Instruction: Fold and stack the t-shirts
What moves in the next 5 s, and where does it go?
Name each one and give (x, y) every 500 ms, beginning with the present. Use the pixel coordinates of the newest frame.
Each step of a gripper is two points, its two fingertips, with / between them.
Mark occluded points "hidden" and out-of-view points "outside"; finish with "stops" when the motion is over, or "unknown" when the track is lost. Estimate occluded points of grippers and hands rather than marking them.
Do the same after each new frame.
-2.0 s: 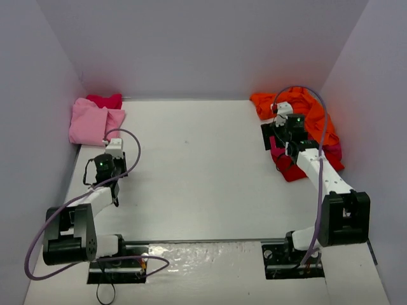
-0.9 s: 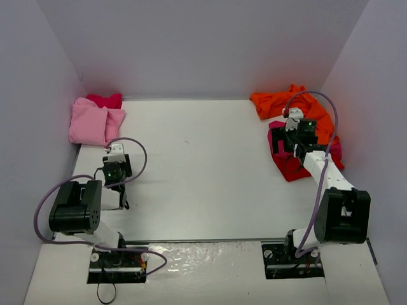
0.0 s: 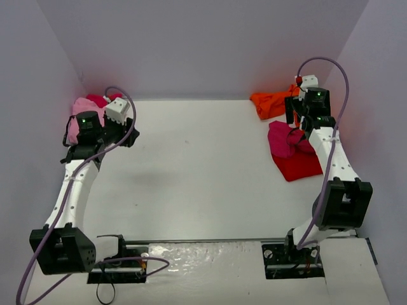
red-orange t-shirt: (296, 112) (296, 112) (296, 112) (296, 112) (283, 107) (233, 135) (219, 154) (209, 167) (213, 166) stops
robot's left gripper: (128, 128)/(138, 132) (122, 146)/(133, 153) (124, 159)/(135, 167) (124, 162)/(135, 169) (123, 162)/(135, 170) (123, 161)/(135, 168) (123, 159)/(135, 167) (125, 166)/(137, 173) (134, 153)/(147, 163) (165, 158)/(173, 171) (168, 162)/(176, 175)
robot's right gripper: (293, 115)/(319, 111) (263, 111)/(283, 101) (258, 119)/(276, 109) (268, 118)/(269, 118) (272, 87)/(274, 86) (219, 101)/(220, 99) (216, 122)/(217, 120) (195, 159)/(195, 157) (204, 158)/(208, 135) (243, 148)/(254, 130) (278, 138)/(279, 137)

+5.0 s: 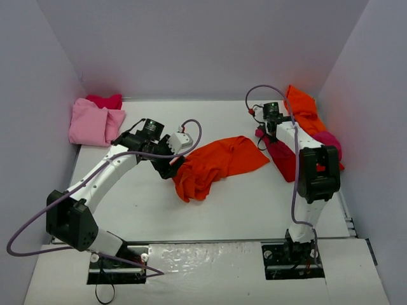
red-orange t-shirt: (214, 165) (214, 165) (214, 165) (214, 165) (214, 165) (214, 165) (214, 165) (214, 165) (214, 165) (201, 154) (147, 126)
crumpled magenta t-shirt: (301, 140) (307, 140) (319, 138) (314, 138) (308, 139) (308, 139) (308, 139) (308, 139) (309, 139) stops
dark red t-shirt: (306, 163) (309, 161) (322, 161) (321, 163) (317, 163) stops
robot's left gripper: (168, 162)/(176, 175) (167, 164)/(175, 178) (167, 166)/(174, 180) (161, 159)/(171, 173) (135, 143)/(149, 151) (136, 147)/(151, 153) (141, 149)/(160, 160) (188, 164)/(196, 181) (185, 174)/(189, 185) (175, 119)/(176, 121) (128, 86)/(130, 87)
robot's right gripper: (278, 138)/(279, 137) (276, 147)/(277, 146) (317, 148)/(319, 148) (316, 125)/(329, 123) (298, 119)/(318, 114) (290, 130)/(315, 126) (286, 128)/(309, 125) (284, 133)/(306, 130) (283, 133)/(306, 130) (273, 135)/(295, 130) (271, 136)/(292, 130)

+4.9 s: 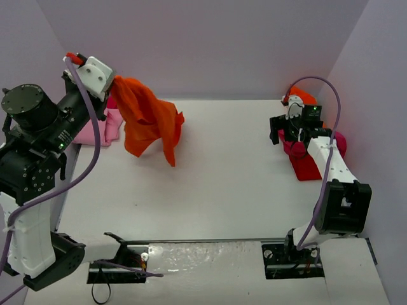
red-orange t-shirt: (149, 119) (148, 161) (178, 159) (187, 170) (219, 192) (222, 181) (201, 189) (196, 190) (196, 190) (196, 190) (199, 188)
robot's left gripper: (120, 77)/(123, 79) (160, 100)/(161, 102) (185, 105)/(186, 107) (220, 158)/(220, 160) (261, 171)/(261, 174) (187, 85)/(188, 88) (162, 137)/(165, 144) (156, 116)/(161, 126) (150, 169)/(151, 175) (152, 177)/(153, 182) (162, 186)/(163, 190)
robot's right gripper: (270, 136)/(292, 130) (271, 137)/(292, 130) (270, 138)/(291, 131) (267, 140)/(288, 131) (267, 140)/(288, 132) (268, 138)/(289, 130) (266, 138)/(286, 129) (264, 142)/(271, 137) (246, 175)/(246, 173) (237, 200)/(237, 199) (238, 201)/(238, 200)

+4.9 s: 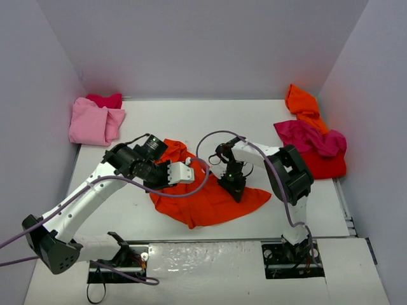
red-orange t-shirt: (196, 190) (216, 175) (216, 174) (216, 173) (216, 173) (216, 173) (216, 170) (214, 163) (215, 160) stops
robot's left gripper: (162, 185)/(162, 190) (172, 185)/(171, 188) (173, 174)/(173, 176) (170, 170)/(170, 172) (167, 173)/(167, 175) (166, 175)/(166, 177) (165, 175)/(166, 177) (165, 174)/(165, 176) (163, 173)/(163, 174) (168, 169)/(169, 170) (180, 150)/(181, 151)
robot's right gripper: (237, 202)/(238, 201) (250, 165)/(251, 164) (244, 155)/(255, 142) (239, 181)/(244, 170) (237, 197)/(241, 187) (234, 206)/(236, 202) (231, 170)/(232, 168) (241, 129)/(242, 127) (259, 93)/(260, 92) (259, 80)/(275, 70) (265, 113)/(266, 112)

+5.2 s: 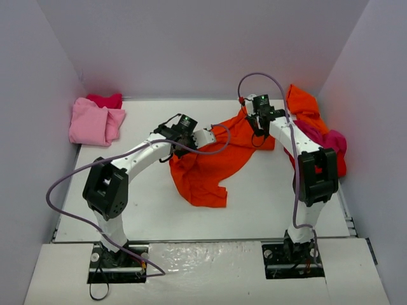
robot's left gripper: (183, 151)/(183, 152) (188, 157)/(188, 159) (185, 164)/(185, 165) (153, 145)/(153, 147) (127, 132)/(129, 134) (165, 140)/(171, 146) (167, 156)/(172, 151) (173, 157)/(176, 150) (164, 157)/(167, 150) (165, 158)/(168, 150) (169, 156)/(171, 149)
robot's right gripper: (259, 132)/(260, 131) (246, 148)/(247, 147) (244, 152)/(245, 152) (250, 152)/(251, 151) (257, 151)/(259, 150) (254, 145)/(256, 144) (254, 144)/(255, 142) (254, 144)/(256, 143) (254, 147)/(255, 146) (253, 149)/(255, 148) (253, 150)/(254, 149)

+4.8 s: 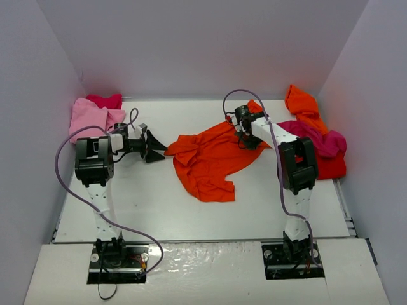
robot's left gripper: (166, 158)/(169, 150) (173, 155)/(176, 148) (176, 159)/(180, 152) (164, 156)/(168, 149) (169, 157)/(174, 152) (177, 159)/(181, 155) (169, 155)/(170, 154) (157, 144)/(159, 142) (165, 153)/(169, 151) (169, 155)/(173, 154) (171, 155)/(176, 154)

